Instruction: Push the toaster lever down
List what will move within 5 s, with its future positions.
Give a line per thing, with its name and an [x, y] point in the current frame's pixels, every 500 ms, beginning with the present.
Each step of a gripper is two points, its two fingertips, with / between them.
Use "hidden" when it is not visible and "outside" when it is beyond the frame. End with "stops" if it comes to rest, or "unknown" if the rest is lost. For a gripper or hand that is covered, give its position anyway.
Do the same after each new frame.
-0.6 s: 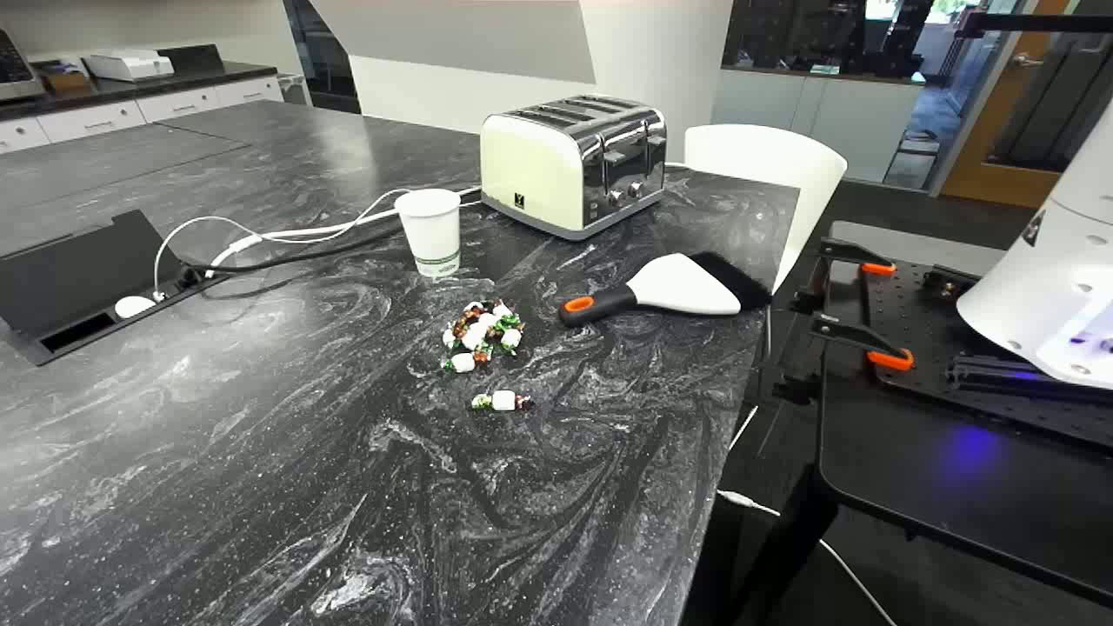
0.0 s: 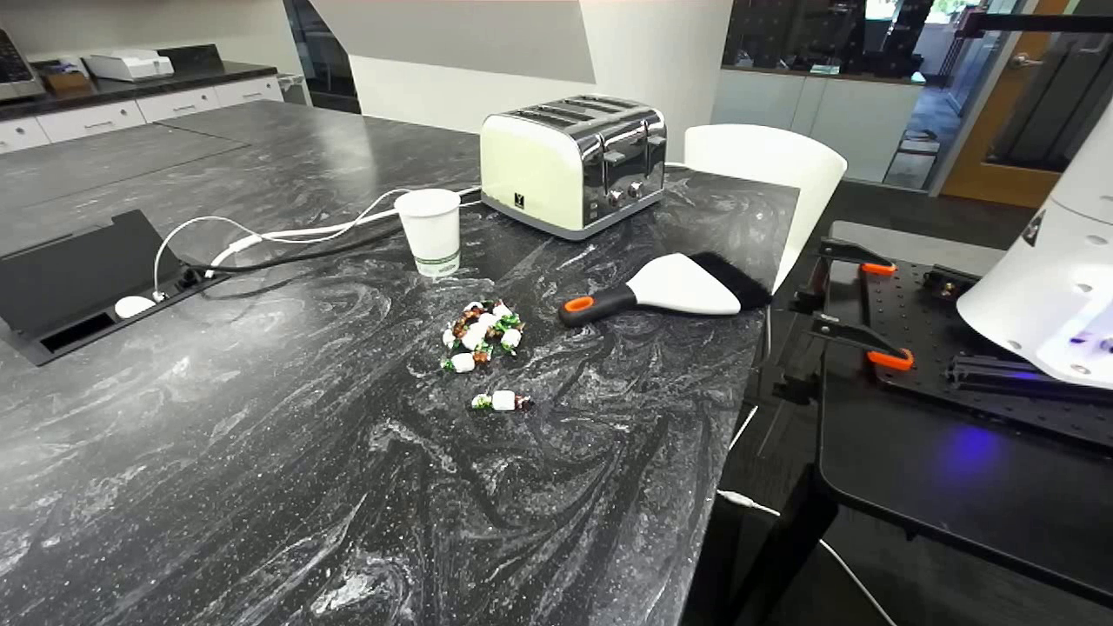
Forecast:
black robot gripper: outside outside outside [712, 54]/[717, 54] [694, 90]/[699, 90] [685, 104]/[690, 104] [676, 115]/[681, 115] [667, 125]/[672, 125] [660, 133]/[666, 133] [656, 139]/[662, 138] [653, 148]/[659, 146]

